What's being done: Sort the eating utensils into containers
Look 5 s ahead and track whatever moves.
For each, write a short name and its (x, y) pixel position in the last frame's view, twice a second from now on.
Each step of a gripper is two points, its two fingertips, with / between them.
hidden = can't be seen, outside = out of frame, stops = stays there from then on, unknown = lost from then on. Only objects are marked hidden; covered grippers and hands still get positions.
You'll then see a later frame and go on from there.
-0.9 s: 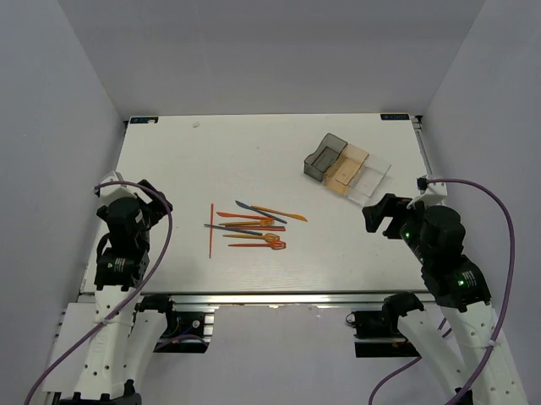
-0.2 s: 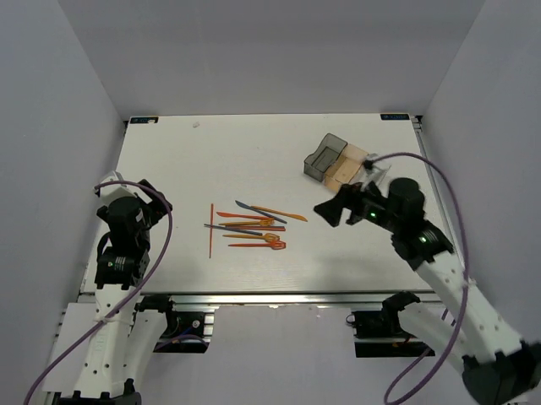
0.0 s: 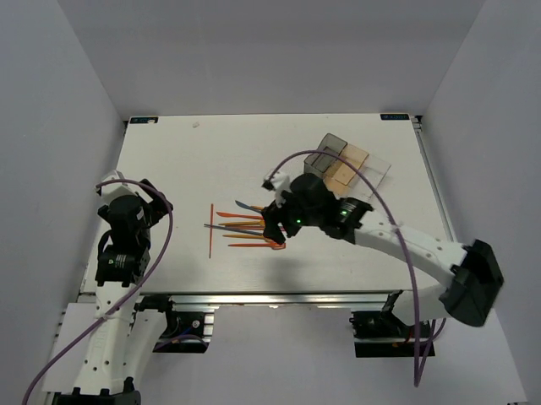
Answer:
red-orange plastic fork: (259, 246) (259, 246) (259, 246) (258, 246) (257, 247) (259, 246) (281, 191) (340, 174) (371, 166) (374, 172) (372, 180)
robot's right gripper: (265, 233)/(277, 219) (269, 249)/(273, 239) (265, 251)/(267, 243) (262, 251)/(265, 243) (261, 248)/(262, 244) (261, 255)/(261, 255) (292, 188)/(292, 188) (374, 157)/(374, 157) (377, 164)/(377, 164) (367, 170)/(377, 176) (346, 152)/(361, 157)

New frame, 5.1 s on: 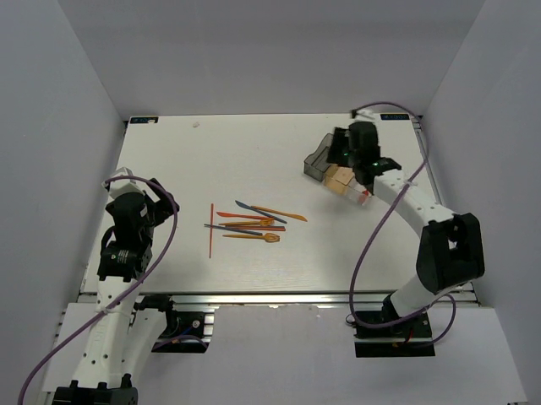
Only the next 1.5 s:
robot's right gripper: (327, 153)/(343, 154) (252, 232)/(255, 222) (255, 236)/(256, 231) (255, 236)/(256, 235)

